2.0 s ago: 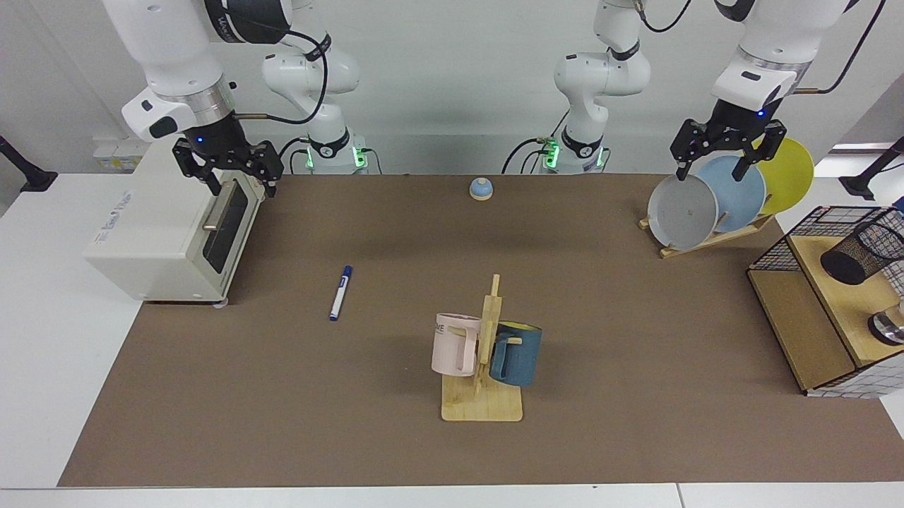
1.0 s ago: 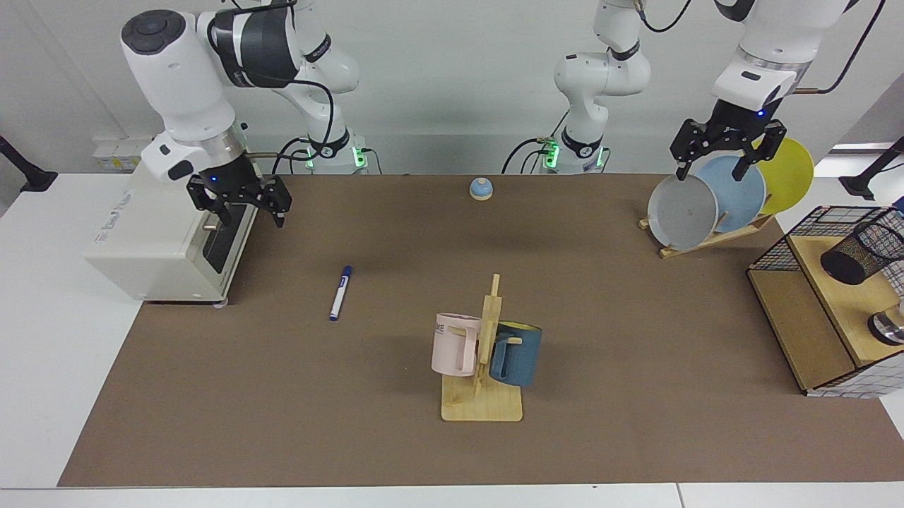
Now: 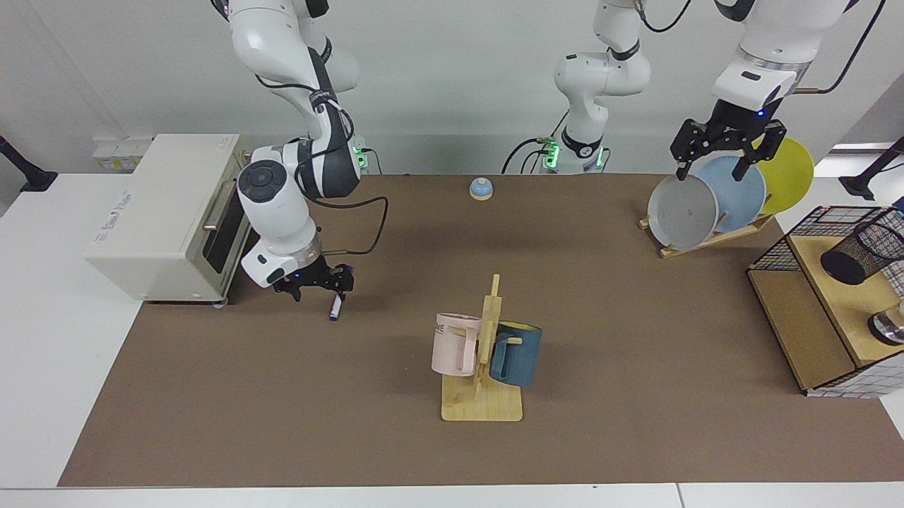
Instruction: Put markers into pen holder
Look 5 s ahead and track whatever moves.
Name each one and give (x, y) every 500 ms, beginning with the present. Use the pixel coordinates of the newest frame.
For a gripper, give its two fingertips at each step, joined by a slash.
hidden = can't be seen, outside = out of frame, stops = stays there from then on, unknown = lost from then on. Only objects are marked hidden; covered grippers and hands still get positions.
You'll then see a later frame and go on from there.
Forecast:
white marker with blue cap: (340, 292) (340, 292) (340, 292) (340, 292) (342, 293) (342, 275) (329, 231) (314, 198) (347, 175) (374, 168) (422, 167)
left gripper: (297, 301)/(343, 299) (313, 310)/(350, 309) (321, 313)/(351, 313) (328, 313)/(345, 313) (334, 314)/(343, 314) (332, 296)/(343, 296) (319, 251)/(330, 251) (300, 216)/(311, 216) (332, 194)/(342, 196) (357, 187)/(365, 190) (400, 182)/(407, 186)
right gripper: (681, 179)/(737, 179) (681, 179)/(737, 179) (681, 179)/(737, 179) (681, 179)/(737, 179) (681, 179)/(737, 179) (681, 179)/(737, 179) (681, 179)/(737, 179) (681, 179)/(737, 179) (667, 176)/(724, 178) (639, 168)/(694, 177) (566, 149)/(613, 175)

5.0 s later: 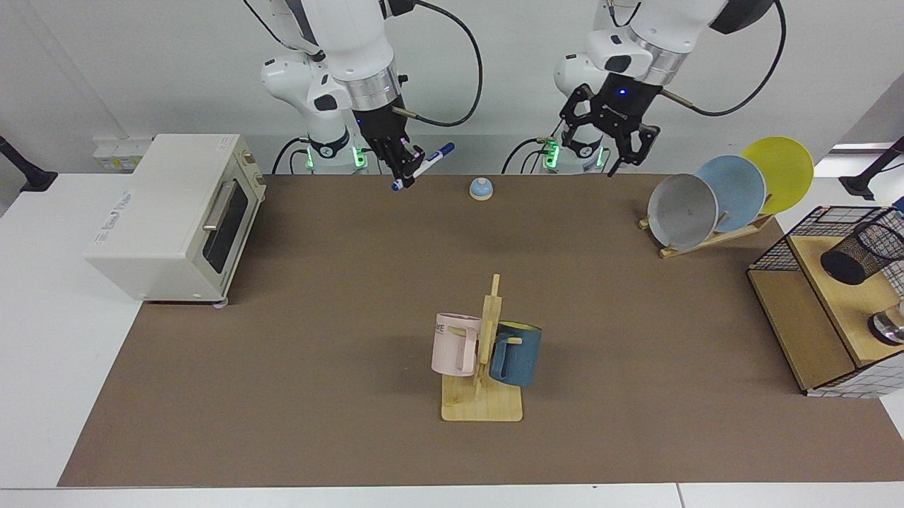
white marker with blue cap: (424, 167) (448, 171) (455, 175) (465, 178) (465, 178) (464, 177) (464, 179) (474, 186) (529, 202) (624, 219) (690, 217)
left gripper: (401, 182)/(408, 186) (424, 186)/(430, 192) (429, 189)/(435, 195) (439, 190)/(445, 196) (439, 190)/(445, 196) (437, 189)/(447, 198) (409, 184)/(435, 200) (329, 182)/(376, 196) (256, 187)/(310, 196) (242, 190)/(294, 199) (243, 189)/(295, 198)
right gripper: (564, 148)/(610, 175) (531, 137)/(569, 172) (500, 134)/(531, 171) (474, 144)/(499, 178) (482, 164)/(487, 174) (481, 165)/(485, 174) (483, 167)/(487, 175) (495, 173)/(500, 181) (550, 187)/(556, 194) (646, 202)/(652, 207) (714, 200)/(720, 206)

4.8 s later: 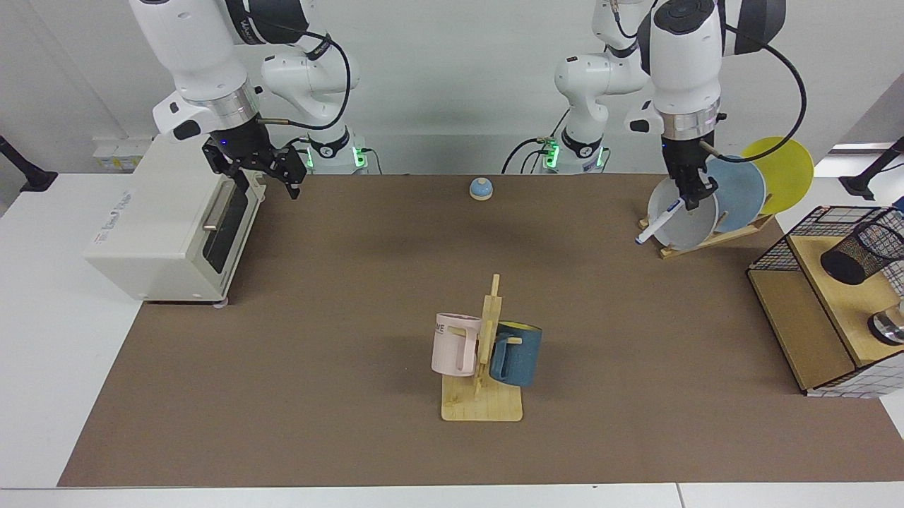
white marker with blue cap: (664, 219) (728, 215) (839, 220) (872, 226) (895, 231) (898, 233) hidden (877, 244) (872, 253) stops
right gripper: (686, 202)/(692, 207) (754, 198)/(761, 203) (872, 205)/(879, 209) outside outside outside outside outside (769, 234)/(820, 263) (674, 236)/(733, 253) (633, 231)/(690, 239)

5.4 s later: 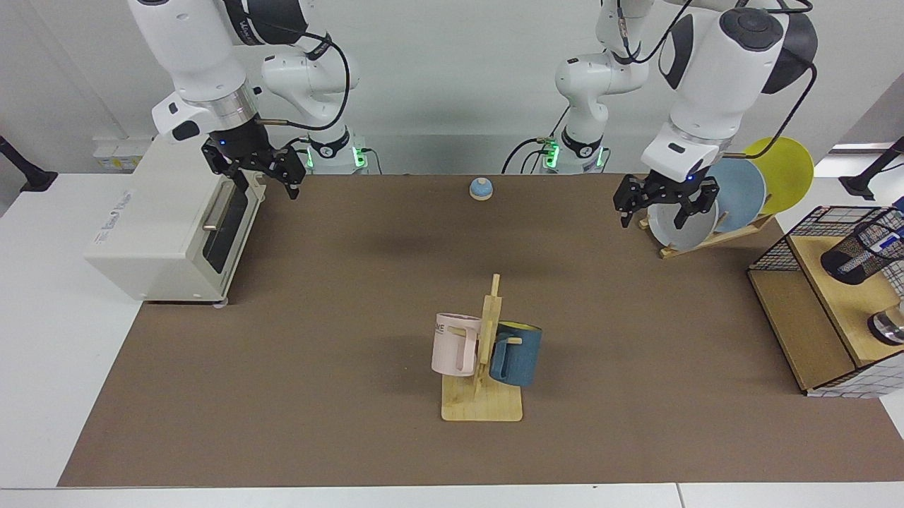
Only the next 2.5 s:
right gripper: (624, 226)/(678, 227) (654, 212)/(707, 211) (666, 207)/(720, 207) stops

